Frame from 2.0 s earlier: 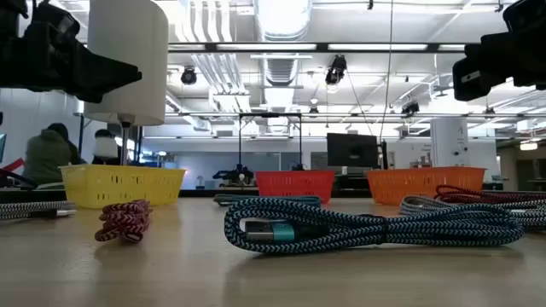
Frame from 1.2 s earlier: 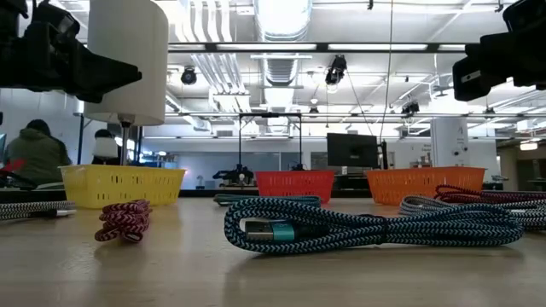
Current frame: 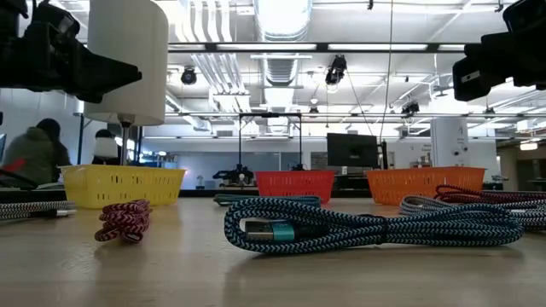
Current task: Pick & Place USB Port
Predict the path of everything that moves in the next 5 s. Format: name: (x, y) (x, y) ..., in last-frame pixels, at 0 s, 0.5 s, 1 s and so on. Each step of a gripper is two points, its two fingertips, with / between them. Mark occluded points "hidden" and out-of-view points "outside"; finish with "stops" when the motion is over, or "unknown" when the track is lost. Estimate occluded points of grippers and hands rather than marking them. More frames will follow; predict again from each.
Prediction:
robot's left gripper: (137, 81)/(134, 79) (137, 82)/(134, 79) (137, 82)/(134, 79) (137, 81)/(134, 79) (137, 81)/(134, 79) (137, 81)/(134, 79) (137, 82)/(134, 79) (137, 81)/(134, 79) (137, 78)/(135, 69) (136, 69)/(131, 60) (152, 34)/(148, 23)
robot's right gripper: (481, 44)/(468, 51) (479, 44)/(469, 50) (481, 44)/(468, 51) (480, 44)/(469, 50) (481, 44)/(468, 51) (480, 44)/(469, 50) (481, 44)/(468, 50) (480, 44)/(468, 50) (477, 46)/(466, 52) (475, 45)/(464, 51) (453, 5)/(447, 11)

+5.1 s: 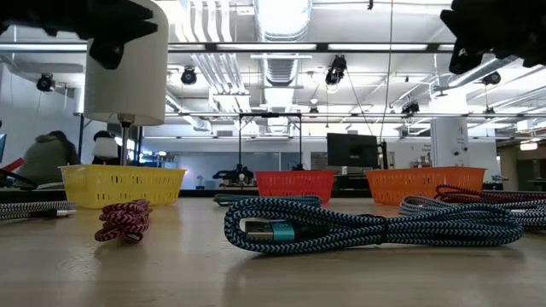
black-and-white braided USB cable: (20, 211) (20, 211) (20, 211) (20, 211) (25, 207) (40, 194) (101, 114) (131, 129) (123, 153) (118, 164) (115, 171)
robot's left gripper: (163, 39)/(161, 29) (186, 43)/(184, 33) (125, 89)/(126, 77) (15, 162)/(23, 155) outside (20, 203)/(21, 203) (124, 106)/(125, 105) (147, 128)/(148, 129) (132, 159)/(133, 160) (145, 158)/(146, 158) (128, 170)/(130, 171)
robot's right gripper: (449, 7)/(440, 15) (399, 22)/(390, 33) (356, 44)/(350, 53) (332, 46)/(327, 54) (329, 43)/(324, 51) stops

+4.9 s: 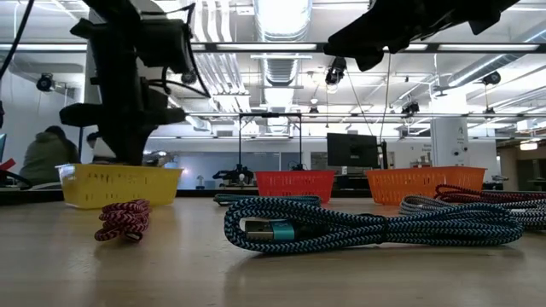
black-and-white braided USB cable: (116, 170) (107, 180) (107, 185) (110, 188) (117, 192) stops
robot's left gripper: (133, 167)/(134, 167) (118, 195)/(120, 195) (126, 192)/(128, 192) (123, 191)/(131, 192) (136, 166)/(146, 167) (155, 135)/(163, 136) (185, 118)/(190, 116) (168, 106)/(166, 103) (153, 125)/(148, 122) (141, 134)/(128, 129) (145, 134)/(133, 129)
robot's right gripper: (328, 44)/(324, 50) (328, 44)/(324, 50) (328, 44)/(324, 50) (328, 44)/(324, 50) (328, 44)/(325, 50) (342, 73)/(338, 78) (338, 124)/(336, 129) (311, 142)/(311, 147) (259, 155)/(261, 160) (255, 177)/(260, 179) (256, 213)/(263, 214)

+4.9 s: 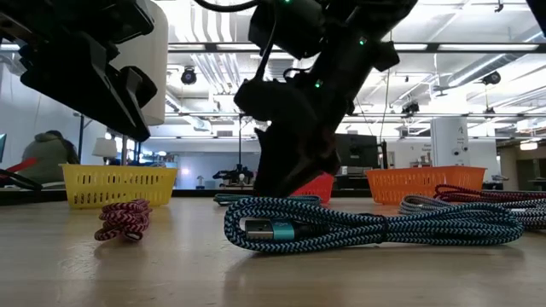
red braided USB cable: hidden (286, 206) (288, 138) (295, 119) (298, 146) (297, 161) (297, 171) stops
robot's left gripper: (145, 134)/(133, 129) (145, 134)/(133, 129) (152, 133)/(142, 129) stops
robot's right gripper: (257, 209)/(264, 210) (261, 213)/(263, 213) (273, 137)/(273, 137) (284, 96)/(285, 96) (286, 151)/(286, 151) (285, 162)/(285, 162) (288, 178)/(288, 178) (290, 176)/(290, 176) (286, 176)/(286, 176) stops

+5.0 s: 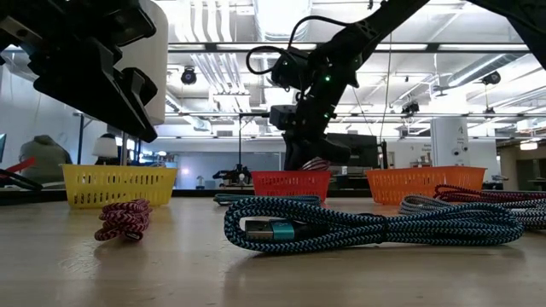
red braided USB cable: (298, 174) (298, 174) (298, 174) (283, 183) stops
red braided USB cable: (124, 221) (124, 221) (124, 221) (124, 221) (124, 221) (124, 221) (124, 221) (124, 221) (124, 221) (130, 220) (145, 218)
robot's left gripper: (153, 135)/(144, 131) (174, 128)/(171, 128) (179, 121)/(179, 122) (178, 122)/(178, 123) (178, 122)/(178, 123) (178, 122)/(178, 123) (179, 122)/(178, 123) (181, 123)/(179, 122) (160, 140)/(146, 137) (151, 180)/(113, 183) (151, 218)/(118, 229)
robot's right gripper: (285, 175)/(285, 175) (284, 174)/(284, 174) (284, 174)/(284, 174) (278, 173)/(276, 170) (276, 163)/(273, 159) (275, 86)/(273, 85) (334, 85)/(329, 89) (344, 96)/(339, 102) (342, 104)/(338, 108) stops

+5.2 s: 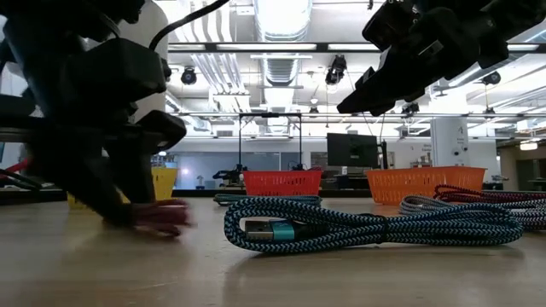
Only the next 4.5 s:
red braided USB cable: (151, 217) (247, 155) (281, 137) (288, 145) (286, 161) (285, 177) stops
robot's left gripper: (152, 213)/(130, 220) (236, 156)/(235, 157) (279, 119)/(279, 119) (281, 162)/(281, 162) (277, 170)/(278, 170) (277, 161)/(284, 163) (288, 131)/(293, 134) (263, 93)/(265, 92) (247, 117)/(249, 115) (247, 124)/(249, 122)
robot's right gripper: (343, 106)/(339, 110) (343, 106)/(339, 110) (343, 106)/(339, 110) (346, 111)/(341, 114) (346, 112)/(342, 115) (346, 111)/(342, 114) (343, 113)/(339, 116) (336, 107)/(333, 111) (320, 103)/(318, 109) (283, 171)/(285, 170)

